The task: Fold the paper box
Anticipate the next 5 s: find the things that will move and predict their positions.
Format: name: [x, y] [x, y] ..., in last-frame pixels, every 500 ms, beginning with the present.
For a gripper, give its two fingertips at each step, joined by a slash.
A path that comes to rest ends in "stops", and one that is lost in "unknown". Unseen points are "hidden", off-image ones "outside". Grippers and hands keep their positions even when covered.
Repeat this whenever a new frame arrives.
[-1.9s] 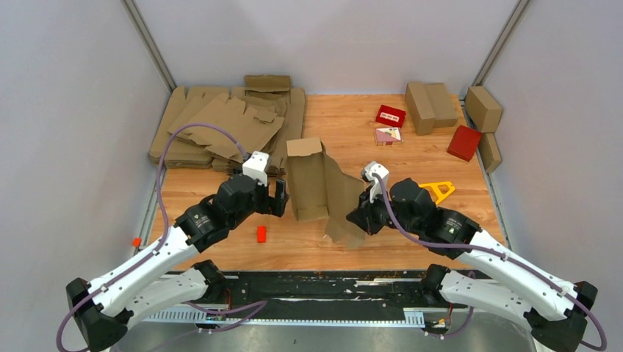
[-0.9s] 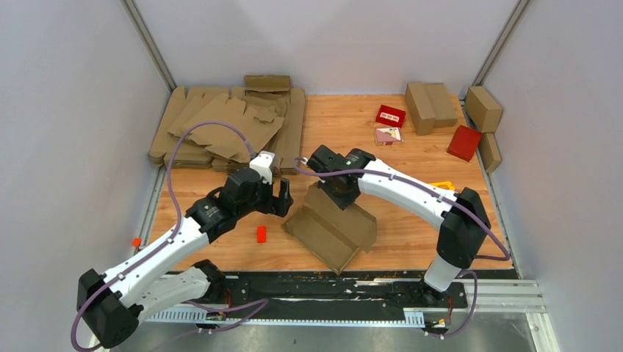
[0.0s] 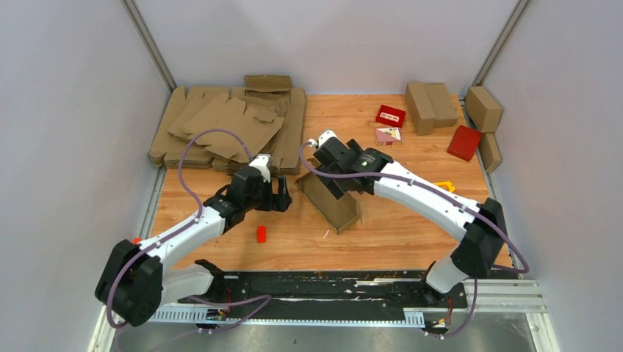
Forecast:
brown cardboard box: [329, 197] [332, 193] [333, 191] [336, 191] [341, 193] [341, 203] [342, 202] [335, 201] [335, 201] [331, 201] [328, 201]
robot's left gripper: [267, 197]/[290, 199] [283, 173]/[300, 177] [300, 169]/[313, 175] [305, 175]/[305, 175] [297, 183]/[297, 183] [293, 210]/[293, 210] [290, 213]/[290, 213] [289, 189]/[297, 190] [297, 183]/[297, 183] [305, 191]/[305, 191] [304, 200]/[304, 200]
robot's right gripper: [342, 185]/[364, 168] [352, 189]/[376, 178] [349, 182]/[374, 174] [350, 180]/[372, 174] [353, 180]/[378, 172] [355, 177]/[381, 170] [357, 190]/[383, 182] [356, 193]/[383, 185] [352, 190]/[377, 182] [350, 190]/[372, 183] [353, 190]/[362, 187]

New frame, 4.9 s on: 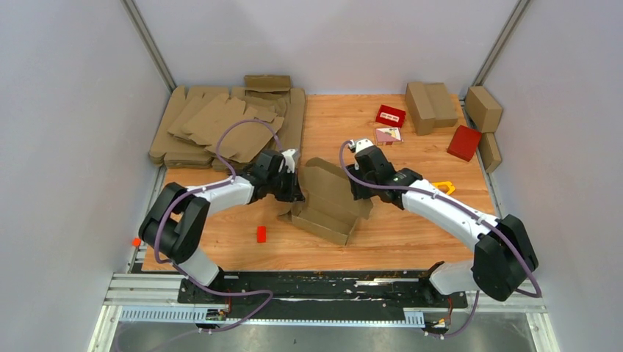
robot's left gripper: [304, 200]/[304, 200] [303, 202]/[303, 202] [277, 198]/[295, 202] [281, 205]/[288, 208] [282, 200]/[282, 200] [281, 208]/[281, 208] [288, 207]/[288, 207] [302, 210]/[303, 210] [302, 216]/[311, 218] [280, 205]/[295, 209] [259, 207]/[264, 207]
robot's right gripper: [354, 190]/[363, 187] [348, 189]/[363, 184] [348, 189]/[365, 183] [347, 190]/[366, 182] [358, 198]/[386, 190] [354, 226]/[372, 226] [353, 226]/[358, 226] stops

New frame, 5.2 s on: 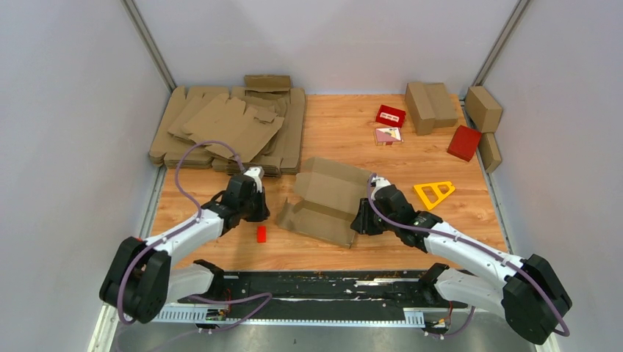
brown cardboard box: [327, 201] [329, 202] [331, 203] [333, 204] [331, 206] [329, 209] [327, 211] stops
robot's left gripper: [268, 213]/[268, 213] [286, 215]/[286, 215] [294, 214]/[296, 214] [296, 216]/[300, 216] [297, 216]/[301, 215] [298, 216]/[301, 215] [293, 217]/[298, 216] [280, 223]/[289, 222] [271, 227]/[271, 227] [285, 240]/[285, 240] [295, 234]/[296, 234]

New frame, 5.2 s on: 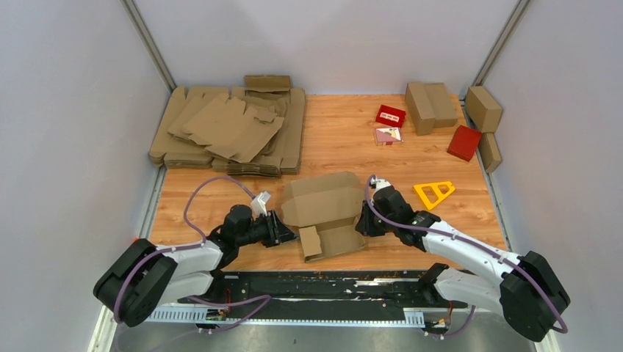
robot's left gripper: [295, 237]/[299, 236] [297, 234]/[299, 234] [299, 240]/[304, 239] [300, 232]/[300, 232] [291, 212]/[294, 212] [288, 220]/[291, 222] [288, 216]/[288, 216] [286, 215]/[286, 215] [276, 211]/[288, 217] [271, 204]/[292, 210] [268, 191]/[289, 194]
robot's right gripper: [356, 228]/[359, 228] [356, 228]/[359, 227] [356, 227]/[358, 227] [355, 227]/[359, 227] [342, 234]/[352, 233] [339, 235]/[349, 234] [339, 233]/[348, 232] [338, 231]/[348, 229] [339, 231]/[349, 229] [338, 225]/[360, 220] [357, 196]/[383, 197]

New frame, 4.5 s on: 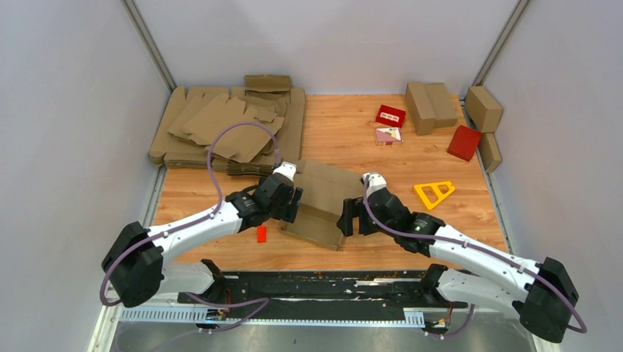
brown cardboard box: [322, 203] [323, 203] [323, 203] [322, 202] [320, 200] [320, 203] [321, 201] [324, 184] [325, 168] [325, 163] [328, 170]
robot's left gripper: [271, 203]/[292, 210] [269, 190]/[290, 193] [283, 174]/[296, 175] [293, 177]/[293, 177] [296, 173]/[296, 173] [294, 179]/[294, 179] [295, 175]/[295, 175] [295, 173]/[295, 173] [294, 164]/[294, 164] [299, 155]/[299, 155] [303, 168]/[303, 168]
robot's right gripper: [338, 224]/[361, 218] [358, 194]/[384, 195] [356, 186]/[370, 189] [353, 190]/[354, 190] [347, 182]/[363, 184] [352, 194]/[368, 195] [354, 200]/[355, 201] [355, 173]/[356, 173] [353, 153]/[354, 154] [354, 153]/[355, 153] [354, 162]/[355, 162]

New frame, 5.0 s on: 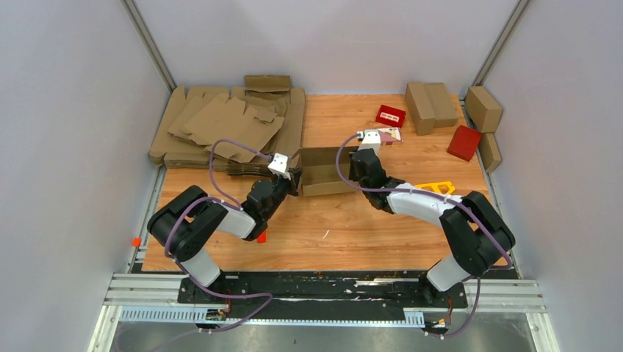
brown cardboard box: [328, 170] [328, 181] [330, 186] [332, 192] [333, 195] [334, 193] stops
robot's left gripper: [303, 168]/[303, 168] [304, 173]/[304, 173] [306, 174]/[306, 174] [307, 179]/[307, 179] [310, 184]/[310, 184] [309, 189]/[309, 189] [298, 181]/[310, 187] [288, 167]/[306, 176] [284, 158]/[301, 166] [300, 159]/[311, 165] [311, 160]/[319, 165]
robot's right gripper: [354, 163]/[355, 163] [351, 174]/[372, 172] [343, 178]/[370, 167] [330, 188]/[351, 173] [331, 191]/[349, 178] [333, 189]/[359, 177] [343, 197]/[369, 187] [349, 197]/[377, 188] [352, 193]/[381, 185] [352, 197]/[376, 196] [352, 196]/[369, 197]

